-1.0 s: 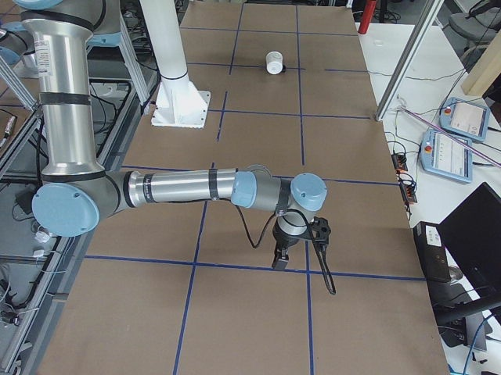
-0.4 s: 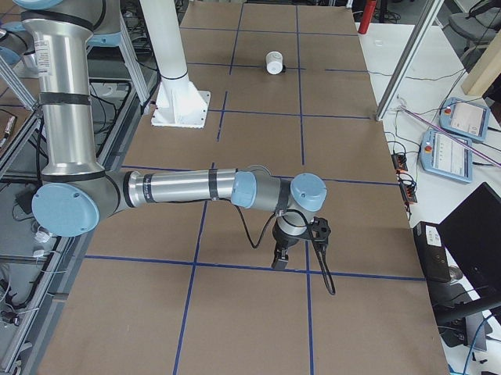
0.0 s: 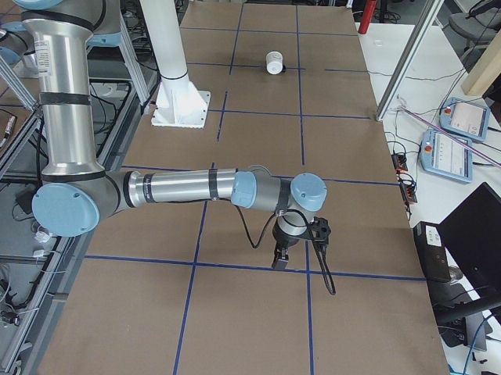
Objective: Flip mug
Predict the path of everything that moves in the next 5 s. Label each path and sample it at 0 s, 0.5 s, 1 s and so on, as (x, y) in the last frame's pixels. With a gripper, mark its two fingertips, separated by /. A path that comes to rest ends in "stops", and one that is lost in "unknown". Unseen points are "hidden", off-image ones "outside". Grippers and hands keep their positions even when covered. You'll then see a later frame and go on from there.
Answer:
white mug: (275, 63) (275, 63) (275, 63) (275, 63) (274, 63) (271, 64) (273, 62) (278, 60) (279, 65) (278, 75) (275, 85)
left gripper: outside (283, 21)/(283, 18) (281, 32)/(281, 29) (279, 44)/(279, 41) (276, 55)/(275, 52) (268, 58)/(267, 55) (269, 58)/(267, 56) (275, 55)/(274, 53) (278, 61)/(277, 60) (278, 72)/(279, 71) (276, 84)/(277, 83)

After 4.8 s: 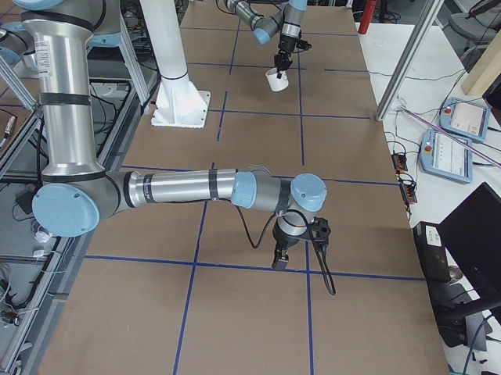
white mug: (277, 80) (272, 90) (267, 101) stops
left gripper: (279, 78)/(279, 77) (274, 91)/(275, 89) (269, 103)/(271, 101) (275, 90)/(275, 87) (283, 72)/(281, 68) (291, 54)/(286, 49) (286, 34)/(283, 30) (278, 13)/(278, 10) outside outside outside

